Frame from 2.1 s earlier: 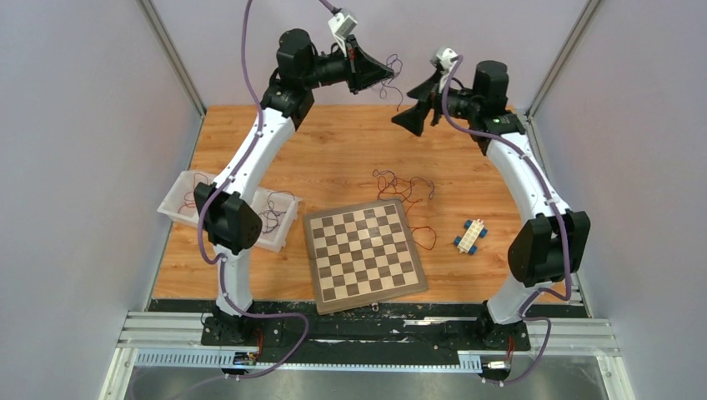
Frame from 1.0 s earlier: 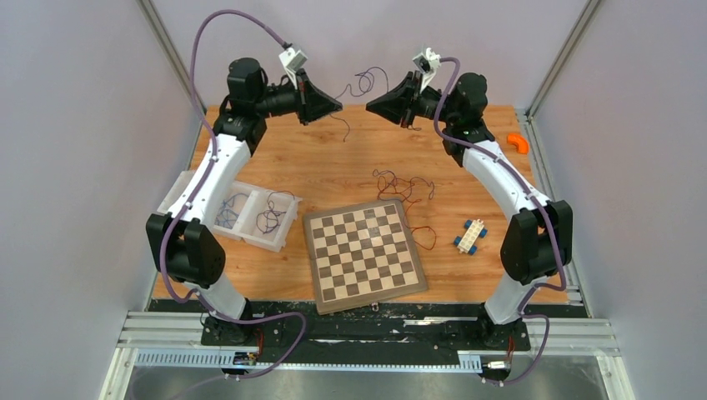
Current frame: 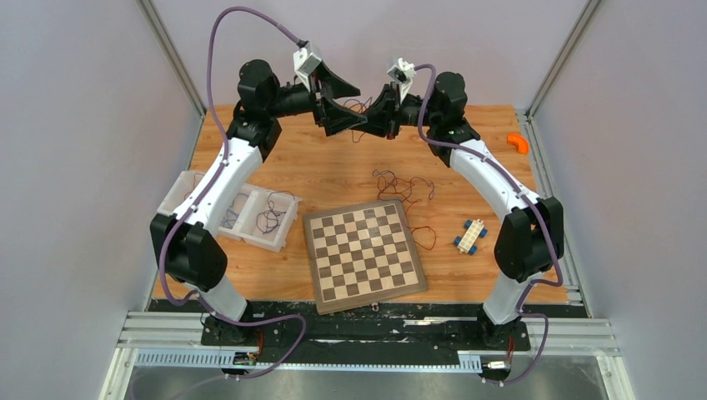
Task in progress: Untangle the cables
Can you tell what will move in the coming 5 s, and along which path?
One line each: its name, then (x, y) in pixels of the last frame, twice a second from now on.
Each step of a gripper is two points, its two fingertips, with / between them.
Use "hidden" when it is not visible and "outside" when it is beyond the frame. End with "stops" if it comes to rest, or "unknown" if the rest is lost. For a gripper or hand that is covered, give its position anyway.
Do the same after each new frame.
thin purple cable: (358, 114) (328, 123) (272, 159) (270, 198) (267, 196) (261, 200) (263, 210) (264, 220) (258, 221) stops
robot's left gripper: (361, 92)/(367, 117) (340, 100)/(340, 100) (268, 147)/(268, 147) (267, 197)/(267, 197) (261, 177)/(261, 177) (252, 181)/(252, 181) (258, 195)/(258, 195) (270, 213)/(272, 214) (259, 197)/(279, 206) (261, 176)/(279, 185) (265, 158)/(285, 169)
robot's right gripper: (349, 126)/(349, 125) (355, 134)/(357, 113) (379, 126)/(386, 108) (380, 132)/(388, 114) (382, 136)/(390, 117) (382, 137)/(390, 118) (382, 137)/(390, 118) (383, 138)/(391, 120) (384, 143)/(394, 126) (393, 162)/(407, 149) (411, 187)/(415, 183)

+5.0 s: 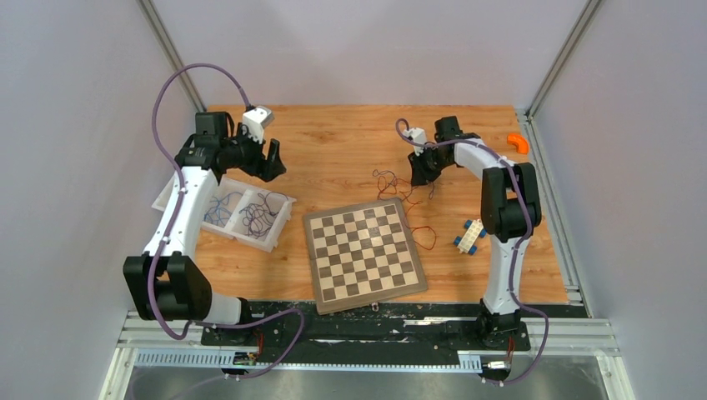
thin purple cable: (404, 183) (396, 161) (379, 142) (374, 114) (383, 101) (380, 107) (376, 108) (373, 115) (369, 104) (339, 89) (300, 97)
thin red cable: (409, 204) (405, 194) (394, 185) (383, 180) (361, 177) (369, 178) (369, 173) (371, 157) (366, 156) (369, 166) (374, 177)
robot's left gripper: (266, 158)/(286, 169) (285, 131)/(305, 149) (343, 119)/(356, 143) (371, 140)/(375, 146) (339, 156)/(354, 169) (362, 119)/(374, 143) (379, 130)/(379, 130) (372, 65)/(372, 65) (371, 62)/(371, 62) (354, 46)/(354, 46) (301, 38)/(301, 38)
robot's right gripper: (412, 185)/(414, 183) (394, 135)/(395, 134) (371, 115)/(371, 114) (369, 57)/(370, 56) (389, 35)/(389, 34) (379, 51)/(379, 50) (404, 59)/(404, 58) (376, 148)/(382, 141) (359, 135)/(370, 115) (360, 148)/(360, 147) (381, 166)/(384, 163)

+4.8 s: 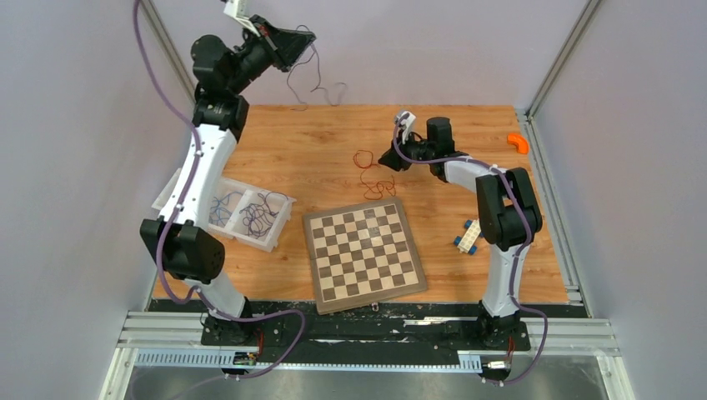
thin purple cable: (310, 78) (278, 134) (257, 182) (241, 192) (254, 200) (256, 213) stops
robot's left gripper: (315, 34)/(315, 34) (271, 91)/(271, 91) (261, 153)/(261, 153) (229, 163)/(229, 163) (257, 182)/(257, 182) (269, 210)/(269, 210) (274, 211)/(280, 210) (256, 182)/(284, 182) (254, 154)/(283, 159) (260, 152)/(288, 158) (261, 152)/(288, 158)
robot's right gripper: (378, 161)/(381, 158) (383, 166)/(390, 158) (382, 167)/(397, 151) (383, 167)/(398, 150) (384, 166)/(399, 149) (387, 167)/(402, 150) (388, 166)/(404, 150) (387, 164)/(403, 148) (375, 185)/(385, 165) (395, 185)/(399, 160) (375, 191)/(375, 165)

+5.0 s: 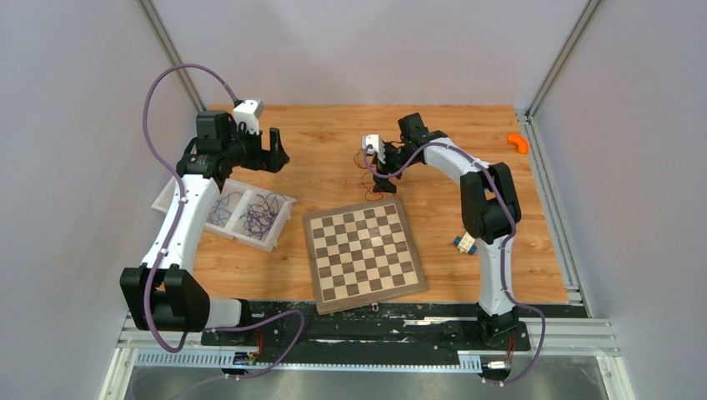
thin red cable: (374, 177) (375, 179) (363, 155) (357, 122) (338, 162) (331, 170) (261, 144) (199, 162) (181, 180) (185, 185) (191, 189)
robot's left gripper: (261, 152)/(288, 158) (260, 151)/(288, 156) (245, 140)/(274, 144) (284, 117)/(303, 139) (321, 126)/(334, 150) (326, 154)/(326, 154) (249, 130)/(249, 130) (180, 146)/(180, 146) (159, 165)/(159, 165) (180, 175)/(180, 175) (195, 198)/(199, 199)
robot's right gripper: (374, 191)/(374, 164) (374, 183)/(372, 171) (371, 174)/(370, 173) (358, 113)/(358, 112) (339, 150)/(339, 149) (332, 157)/(330, 150) (341, 160)/(340, 129) (342, 167)/(342, 138) (345, 175)/(346, 148) (351, 172)/(352, 145) (361, 166)/(364, 142)

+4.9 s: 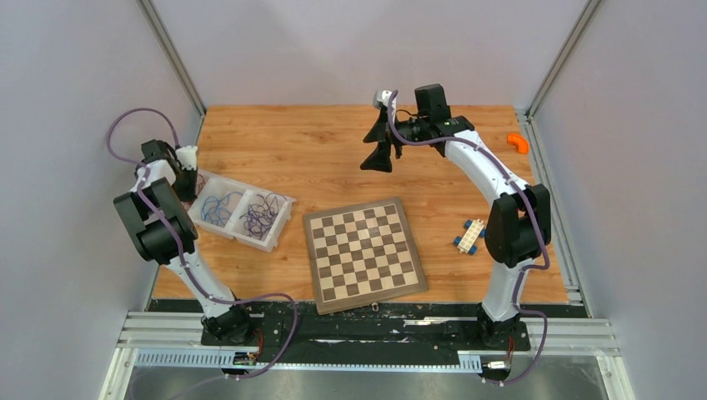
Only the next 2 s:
robot's left gripper: (195, 200)/(196, 200) (190, 188)/(209, 191) (178, 177)/(207, 183) (169, 98)/(204, 103) (260, 155)/(287, 162)
robot's right gripper: (360, 167)/(363, 142) (366, 163)/(370, 139) (366, 163)/(369, 140) (385, 143)/(398, 128) (437, 173)/(461, 165)

